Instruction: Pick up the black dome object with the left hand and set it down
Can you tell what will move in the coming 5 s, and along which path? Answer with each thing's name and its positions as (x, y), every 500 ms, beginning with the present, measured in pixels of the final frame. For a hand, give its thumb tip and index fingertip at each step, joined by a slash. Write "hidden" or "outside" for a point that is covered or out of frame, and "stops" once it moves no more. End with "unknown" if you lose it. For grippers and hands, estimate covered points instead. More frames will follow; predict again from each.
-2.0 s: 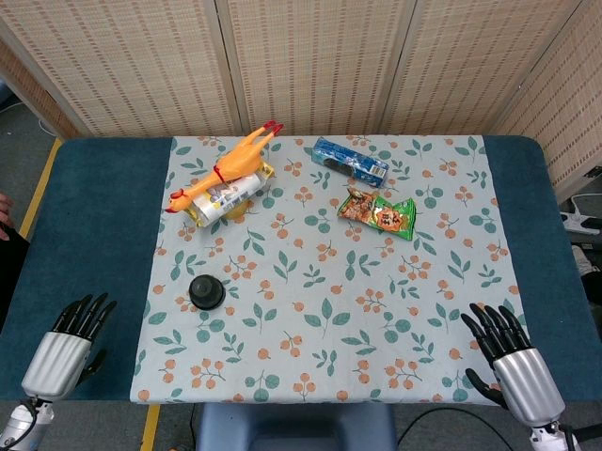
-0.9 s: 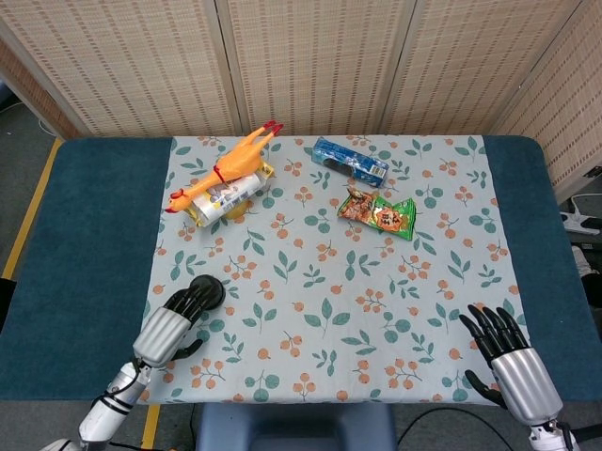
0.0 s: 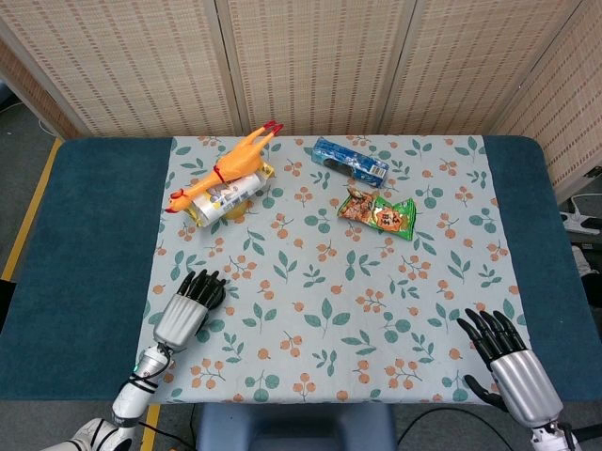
black dome cup: (206, 291) (206, 291) (204, 287) (204, 285) (204, 283) (203, 282) (200, 272) (162, 242) (121, 222) (144, 235) (152, 250)
black round dice tray: (207, 293) (207, 293) (205, 288) (205, 286) (206, 284) (205, 283) (205, 275) (168, 242) (124, 219) (155, 237) hidden
left robot hand: (207, 318)/(226, 280) (213, 308)/(229, 274) (213, 300)/(225, 269) (208, 304)/(224, 270) (210, 299)/(225, 270) (208, 299)/(224, 269) (205, 292)/(213, 257) (173, 263)/(175, 232) (135, 241)/(140, 219) (153, 255)/(150, 216) (161, 268)/(173, 242)
right robot hand: (466, 376)/(457, 319) (466, 376)/(458, 319) (464, 378)/(454, 320) (463, 379)/(453, 322) (461, 381)/(450, 324) (461, 381)/(449, 325) (460, 382)/(448, 325) (458, 384)/(445, 328) (456, 388)/(441, 330) stops

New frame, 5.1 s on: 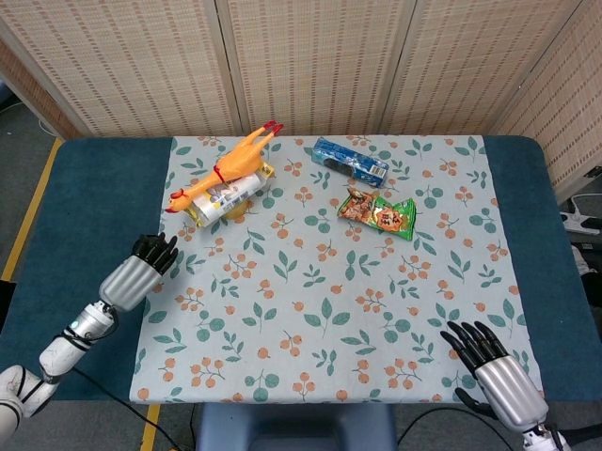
black dome cup: (153, 254) (153, 241) (132, 259) (199, 293) (209, 311) (201, 288) stops
black round dice tray: hidden (162, 242) (145, 260) (205, 295) (211, 313) (203, 290) stops
left robot hand: (162, 271)/(178, 249) (161, 261)/(151, 217) (143, 273)/(133, 236) (198, 316)/(209, 268) (206, 330)/(229, 299) (201, 308)/(221, 280) (199, 305)/(218, 274) (198, 310)/(218, 272) (204, 311)/(221, 267) (205, 308)/(221, 266) (204, 305)/(216, 266)

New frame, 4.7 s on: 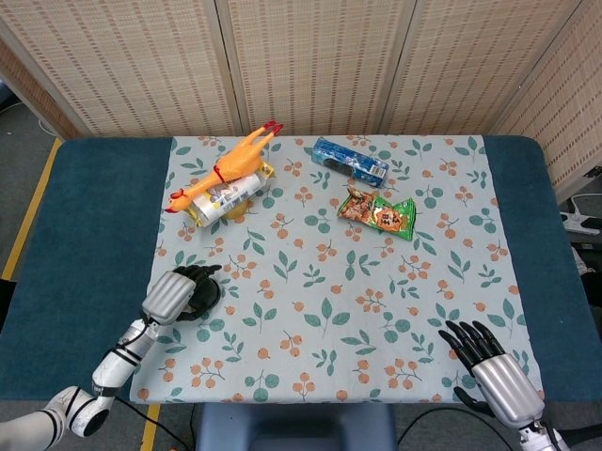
black dome cup: (201, 291) (200, 288) (200, 287) (204, 296) (198, 291) (190, 293) (212, 300) (208, 301) (205, 301) (196, 295) (176, 287)
black round dice tray: (203, 293) (202, 289) (202, 289) (207, 298) (208, 296) hidden (217, 303) (211, 303) stops
left robot hand: (205, 307)/(221, 267) (203, 304)/(213, 265) (202, 304)/(207, 267) (206, 315)/(210, 275) (202, 308)/(206, 270) (198, 306)/(204, 277) (206, 317)/(210, 274) (207, 319)/(216, 280) (205, 319)/(221, 278) (195, 311)/(215, 269) (181, 301)/(202, 262)

